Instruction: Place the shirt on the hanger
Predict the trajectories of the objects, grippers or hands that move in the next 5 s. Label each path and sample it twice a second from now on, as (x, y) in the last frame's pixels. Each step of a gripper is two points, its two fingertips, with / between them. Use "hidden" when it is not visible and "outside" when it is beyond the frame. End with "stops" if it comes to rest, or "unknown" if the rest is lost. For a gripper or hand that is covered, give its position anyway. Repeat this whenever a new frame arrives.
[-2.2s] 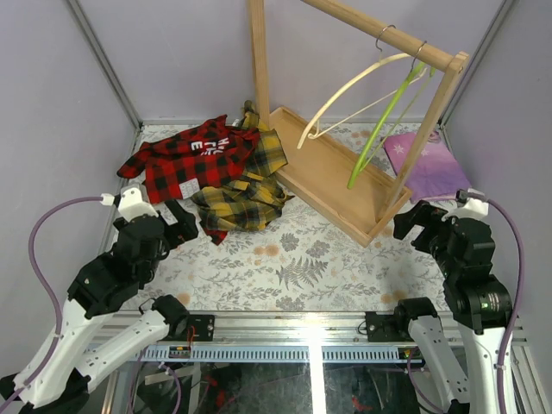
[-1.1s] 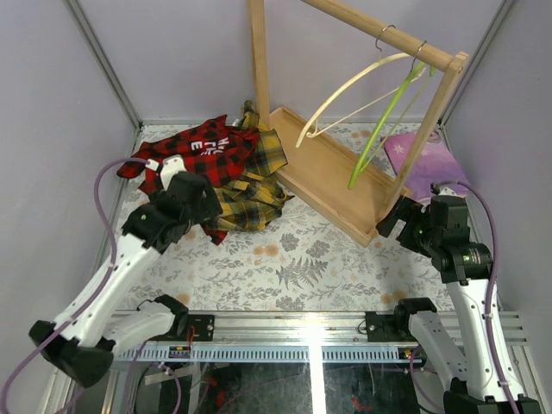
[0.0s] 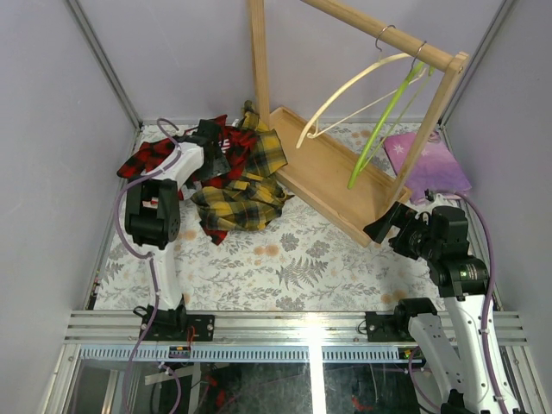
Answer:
red plaid shirt: (195, 160) (190, 166) (184, 171) (188, 198) (202, 233) (224, 242) stops
yellow plaid shirt: (245, 178) (239, 183) (234, 188) (232, 212) (241, 244) (267, 259) (270, 263) stops
wooden clothes rack: (340, 134) (340, 134) (340, 134) (340, 134) (340, 134) (340, 134) (340, 134) (340, 134) (339, 133) (337, 132) (323, 127)
cream hanger: (359, 92) (359, 92) (359, 92) (359, 92) (359, 92) (359, 92) (359, 92) (359, 92) (359, 91) (359, 90) (350, 84)
green hanger: (392, 116) (392, 116) (392, 116) (392, 116) (392, 116) (392, 116) (392, 116) (392, 116) (393, 114) (395, 111) (386, 101)
robot's left gripper: (193, 186)/(217, 175) (203, 189)/(216, 182) (198, 190)/(198, 190) (181, 196)/(182, 196) (221, 226)/(221, 226) (247, 238)/(261, 239) (211, 187)/(234, 180) (212, 188)/(233, 183) (196, 200)/(218, 197) (193, 208)/(215, 205) (193, 210)/(215, 207)
robot's right gripper: (365, 228)/(389, 239) (364, 230)/(387, 240) (364, 230)/(387, 240) (364, 230)/(387, 240) (366, 231)/(389, 240) (367, 231)/(390, 241) (376, 224)/(400, 239) (383, 193)/(407, 207) (388, 175)/(413, 183) (394, 166)/(408, 168) (383, 158)/(397, 157)

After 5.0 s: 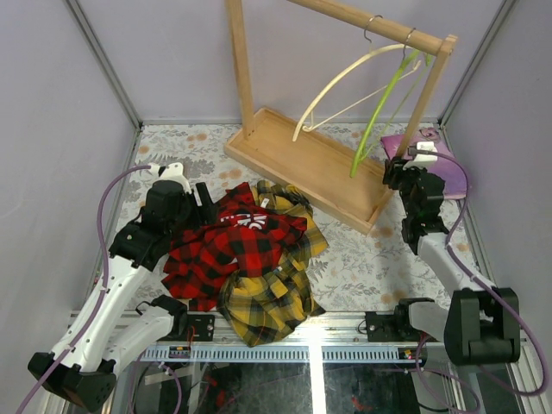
red plaid shirt: (226, 243) (226, 243) (226, 243) (226, 243) (226, 243) (225, 243) (223, 244) (219, 245) (215, 245) (208, 246) (204, 246)
wooden clothes rack: (326, 128) (278, 120) (221, 116) (191, 116) stops
cream hanger: (353, 85) (305, 67) (252, 62) (209, 59) (217, 58) (214, 59) (212, 59) (213, 59) (213, 58) (217, 60) (223, 63)
green hanger: (390, 103) (340, 73) (285, 61) (243, 61) (252, 61) (248, 58) (247, 57) (249, 60) (251, 62) (253, 63) (256, 63)
robot's left gripper: (193, 210)/(215, 207) (192, 211)/(215, 208) (190, 210)/(213, 207) (188, 210)/(212, 207) (181, 210)/(210, 206) (205, 210)/(236, 211) (272, 232)/(301, 248) (277, 237)/(295, 251) (262, 222)/(262, 222) (201, 202)/(201, 202) (185, 208)/(185, 208)
robot's right gripper: (385, 159)/(399, 159) (352, 133)/(363, 128) (288, 116)/(299, 111) (271, 130)/(290, 121) (307, 155)/(335, 147) (341, 236)/(368, 239) (345, 252)/(369, 260) (344, 259)/(367, 267) (341, 260)/(362, 270) (335, 257)/(354, 266) (322, 244)/(344, 250)

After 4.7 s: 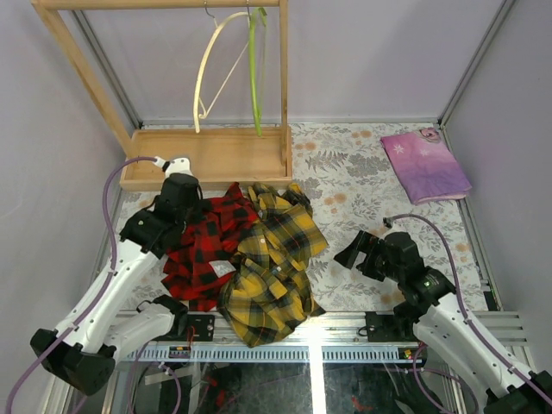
yellow plaid shirt: (271, 264) (271, 264) (271, 264) (272, 264) (311, 235) (373, 200) (434, 182) (431, 201) (447, 216) (428, 230) (428, 230)
cream hanger: (223, 63) (223, 63) (217, 65) (227, 66) (223, 67) (225, 66) (218, 65) (217, 63) (216, 61) (210, 60) (211, 60)
green hanger: (257, 63) (255, 63) (252, 63) (257, 63) (250, 63) (253, 63) (247, 62) stops
robot's left gripper: (196, 206)/(196, 206) (183, 209)/(183, 209) (183, 210)/(183, 210) (183, 211)/(183, 211) (182, 211)/(182, 211) (183, 211)/(183, 211) (183, 211)/(183, 211) (183, 211)/(183, 211) (183, 211)/(183, 211) (186, 210)/(186, 210) (215, 203)/(215, 203)
robot's right gripper: (335, 257)/(356, 265) (298, 244)/(320, 245) (249, 286)/(274, 273) (264, 281)/(269, 278) (331, 232)/(332, 232) (400, 181)/(400, 181) (474, 164)/(474, 164) (452, 181)/(452, 182) (476, 193)/(498, 211) (456, 162)/(493, 180) (380, 189)/(406, 189)

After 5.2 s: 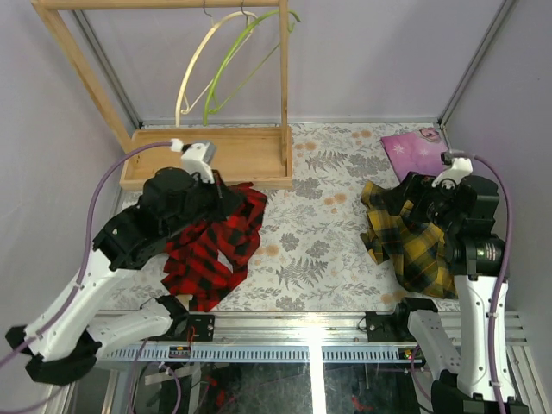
red plaid shirt: (214, 244) (305, 241) (289, 257) (280, 271) (279, 272) (279, 272) (280, 271) (285, 265) (299, 239) (314, 188) (311, 198)
robot's left gripper: (243, 197)/(243, 197) (341, 174)/(341, 174) (219, 198)/(224, 198) (204, 210)/(230, 206) (215, 213)/(240, 207) (218, 211)/(237, 206) (224, 220)/(233, 217) (232, 205)/(232, 205) (273, 170)/(273, 170) (292, 106)/(292, 106) (291, 114)/(291, 114)
robot's right gripper: (382, 195)/(409, 197) (400, 196)/(430, 205) (389, 207)/(417, 216) (376, 214)/(401, 220) (314, 228)/(339, 224) (300, 228)/(313, 226) (310, 228)/(311, 228) (315, 208)/(316, 208) (342, 161)/(343, 161) (371, 116)/(373, 116) (349, 179)/(351, 179)

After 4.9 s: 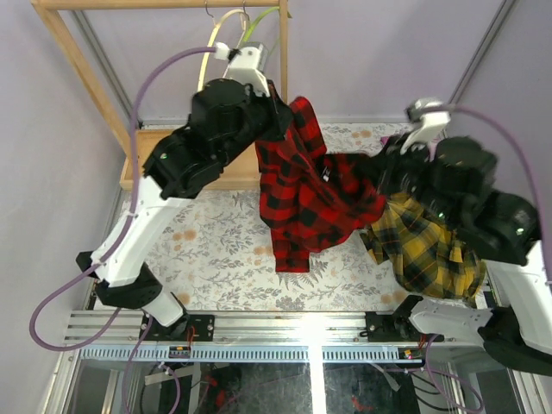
red plaid shirt: (312, 191) (305, 222) (304, 223) (304, 223) (306, 221) (309, 221) (312, 221) (313, 222) (318, 211) (343, 160) (327, 166)
robot's left gripper: (286, 106)/(286, 106) (265, 172)/(290, 176) (228, 223)/(251, 220) (227, 251)/(247, 244) (254, 255)/(272, 249) (289, 260)/(309, 252) (307, 267)/(322, 262) (315, 274)/(319, 272) (302, 231)/(302, 231) (300, 127)/(300, 127) (224, 76)/(224, 76)
robot's right gripper: (358, 163)/(359, 162) (340, 228)/(362, 222) (314, 223)/(333, 208) (285, 208)/(301, 187) (308, 189)/(308, 189) (361, 197)/(361, 197) (372, 207)/(372, 207) (369, 208)/(369, 208) (368, 185)/(368, 185) (401, 84)/(401, 84) (407, 63)/(407, 63)

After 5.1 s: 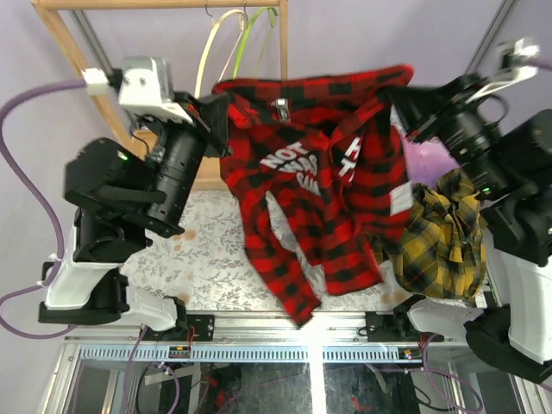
red plaid shirt: (319, 173) (298, 250) (298, 250) (295, 251) stops
robot's left gripper: (222, 92)/(222, 92) (264, 247)/(264, 247) (263, 259)/(263, 259) (254, 254)/(254, 254) (243, 261)/(243, 261) (235, 264)/(255, 262) (247, 267)/(249, 267) (236, 253)/(236, 253) (229, 255)/(229, 255) stops
robot's right gripper: (389, 88)/(389, 88) (346, 228)/(356, 228) (341, 229)/(360, 224) (307, 248)/(322, 234) (306, 248)/(319, 234) (307, 249)/(319, 236) (308, 243)/(319, 232) (305, 247)/(317, 232) (302, 251)/(313, 237) (301, 242)/(303, 241) (316, 240)/(331, 234)

